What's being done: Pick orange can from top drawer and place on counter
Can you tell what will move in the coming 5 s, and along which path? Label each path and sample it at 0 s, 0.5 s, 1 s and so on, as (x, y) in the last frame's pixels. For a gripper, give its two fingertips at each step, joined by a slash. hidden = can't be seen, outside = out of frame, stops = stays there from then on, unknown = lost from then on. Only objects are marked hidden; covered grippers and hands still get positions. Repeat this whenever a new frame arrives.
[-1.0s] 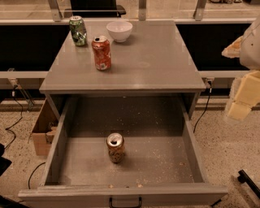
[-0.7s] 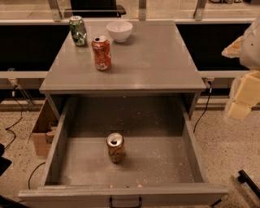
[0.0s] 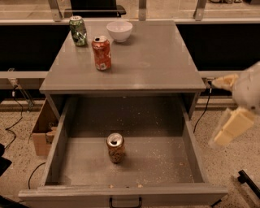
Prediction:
orange can: (116, 148) (116, 148) (116, 148) (116, 148) (116, 148) (116, 148) (116, 148) (116, 147) (115, 146) (128, 138) (154, 124)
robot gripper: (213, 145)/(213, 83) (189, 149)/(198, 96) (174, 149)/(186, 99) (163, 146)/(175, 97) (152, 143)/(165, 96) (131, 150)/(142, 104) (115, 161)/(128, 115) (109, 157)/(120, 123) (104, 153)/(112, 130) (114, 143)/(124, 122) (138, 125)/(151, 104)

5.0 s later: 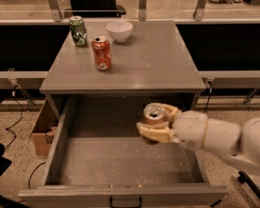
orange can: (154, 124) (177, 88) (186, 49) (172, 39) (158, 28) (155, 38) (151, 48) stops
robot gripper: (138, 125)/(151, 104) (161, 87)/(180, 67) (171, 46)/(189, 31) (159, 35)/(175, 23) (147, 24)/(162, 15) (144, 34)/(158, 26) (141, 44)/(154, 37) (140, 45)/(155, 37) (139, 47)/(155, 37) (136, 52)/(162, 34) (148, 46)/(175, 22)

